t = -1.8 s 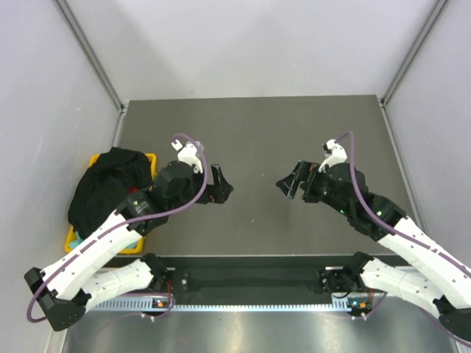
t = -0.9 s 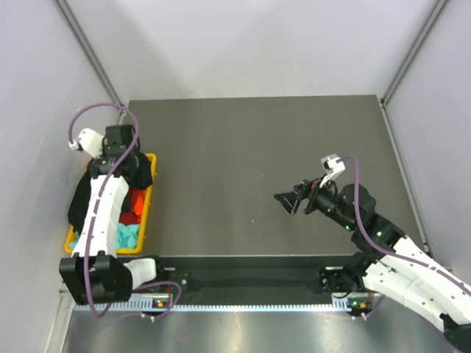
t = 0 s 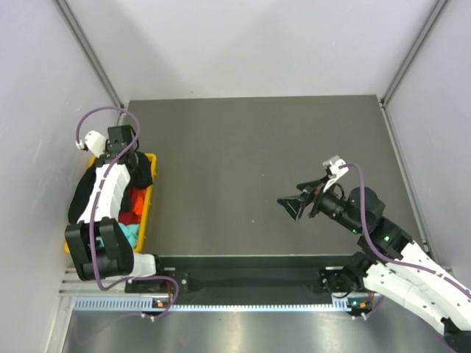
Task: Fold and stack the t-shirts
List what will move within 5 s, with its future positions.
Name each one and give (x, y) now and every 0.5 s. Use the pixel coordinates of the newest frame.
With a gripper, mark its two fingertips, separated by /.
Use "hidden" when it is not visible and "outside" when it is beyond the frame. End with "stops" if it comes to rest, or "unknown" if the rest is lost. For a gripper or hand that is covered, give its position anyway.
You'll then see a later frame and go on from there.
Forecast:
black t-shirt: (109, 189) (109, 188) (107, 158) (159, 164) (211, 171) (263, 177) (261, 176) (253, 172) (250, 168) (264, 167) (267, 162)
robot's left gripper: (120, 170)/(124, 163) (125, 170)/(125, 170) (125, 99)/(125, 99) (242, 73)/(242, 73) (227, 192)/(227, 192) (216, 193)/(216, 193) (219, 188)/(219, 188) (200, 143)/(200, 143) (214, 129)/(214, 129) (262, 89)/(262, 89) (239, 124)/(254, 125)
robot's right gripper: (278, 198)/(297, 185) (281, 199)/(299, 187) (282, 197)/(300, 186) (285, 196)/(305, 187) (292, 194)/(315, 196) (302, 192)/(320, 198) (294, 194)/(307, 198) (299, 165)/(299, 165) (308, 176)/(308, 176) (320, 177)/(327, 181) (320, 187)/(329, 191)

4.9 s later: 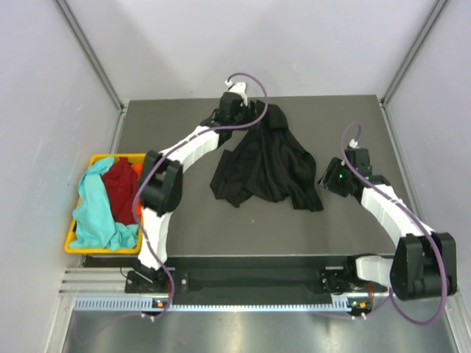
black t-shirt: (267, 162) (267, 162) (267, 162) (267, 162) (267, 162) (268, 161) (269, 157) (265, 152) (252, 172) (248, 181) (247, 181)
robot's left gripper: (243, 121)/(258, 121) (223, 171)/(237, 170) (223, 181)/(237, 178) (225, 187)/(238, 184) (227, 190)/(237, 188) (232, 189)/(232, 189) (224, 143)/(224, 143) (207, 112)/(207, 112) (199, 107)/(199, 107) (196, 156)/(206, 154) (191, 197)/(197, 194)
robot's right gripper: (320, 183)/(329, 188) (323, 196)/(330, 198) (317, 207)/(325, 209) (313, 208)/(320, 209) (313, 205)/(320, 206) (315, 206)/(318, 207) (326, 172)/(326, 172) (356, 155)/(356, 155) (341, 146)/(341, 146) (323, 179)/(323, 179) (316, 180)/(316, 180)

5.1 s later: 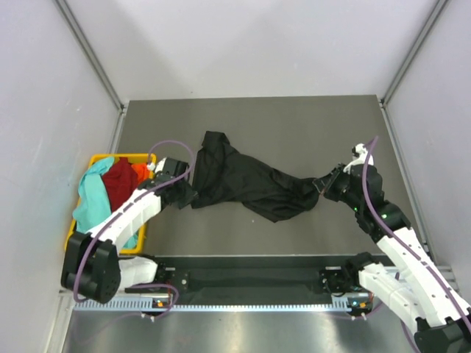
black t-shirt: (247, 181) (247, 181) (247, 181) (247, 181) (248, 180) (249, 181) (250, 184) (265, 187) (289, 100) (275, 137) (260, 173)
robot's left gripper: (190, 201)/(196, 197) (196, 202)/(198, 198) (196, 205)/(200, 198) (196, 201)/(200, 195) (199, 195)/(199, 195) (183, 142)/(183, 142) (158, 133)/(158, 133) (201, 123)/(201, 123) (197, 41)/(197, 41) (194, 158)/(194, 158) (185, 208)/(185, 208)
robot's right gripper: (316, 180)/(316, 180) (317, 179)/(317, 179) (317, 179)/(317, 179) (318, 179)/(318, 179) (316, 185)/(316, 185) (339, 165)/(339, 165) (377, 169)/(377, 169) (335, 120)/(335, 120) (385, 45)/(385, 45) (351, 163)/(351, 163) (335, 220)/(335, 220)

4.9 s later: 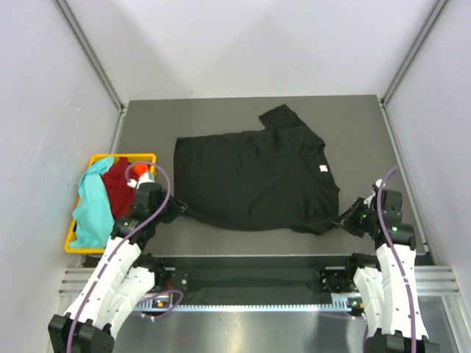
black t-shirt: (260, 175) (264, 171) (275, 200) (280, 184) (289, 129) (290, 114) (269, 166) (269, 171) (269, 171) (269, 167) (269, 165)
robot's left gripper: (185, 206)/(185, 206) (181, 167)/(181, 167) (144, 149)/(144, 149) (175, 122)/(175, 122) (202, 51)/(202, 51) (186, 120)/(186, 120) (187, 193)/(187, 193) (185, 203)/(185, 203) (189, 204)/(189, 204) (192, 176)/(192, 176) (191, 175)/(191, 175)
robot's right gripper: (334, 221)/(334, 221) (364, 171)/(364, 171) (403, 181)/(403, 181) (374, 126)/(374, 126) (388, 40)/(388, 40) (391, 119)/(391, 119) (343, 204)/(343, 204) (342, 221)/(342, 221) (342, 209)/(342, 209) (345, 186)/(345, 186) (340, 175)/(340, 175)

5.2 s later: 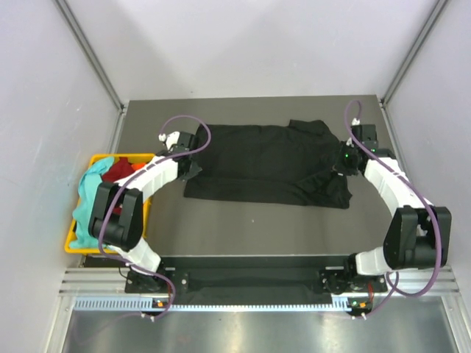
robot's left gripper: (191, 175)/(191, 175) (192, 173)/(192, 173) (191, 173)/(191, 173) (191, 168)/(191, 168) (187, 162)/(197, 156) (197, 184)/(205, 180) (191, 187)/(199, 182) (192, 171)/(202, 166) (197, 168)/(208, 166) (193, 171)/(204, 170) (191, 170)/(202, 169)
robot's right gripper: (334, 170)/(334, 170) (336, 164)/(336, 164) (336, 165)/(336, 165) (336, 164)/(337, 164) (334, 173)/(340, 175) (338, 195)/(342, 197) (346, 198)/(351, 201) (323, 176)/(333, 183) (304, 166)/(316, 174) (307, 165)/(319, 174) (308, 167)/(319, 177)

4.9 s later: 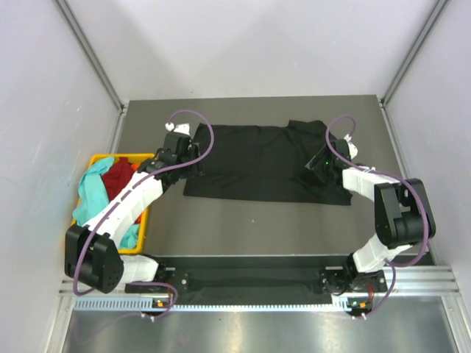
robot's right gripper: (308, 167)/(319, 176) (306, 166)/(317, 175) (302, 164)/(313, 173) (298, 148)/(309, 156) (304, 160)/(316, 168) (305, 165)/(317, 173) (304, 162)/(316, 170) (300, 157)/(312, 165) (292, 143)/(303, 151) (294, 153)/(307, 160) (299, 163)/(312, 170)

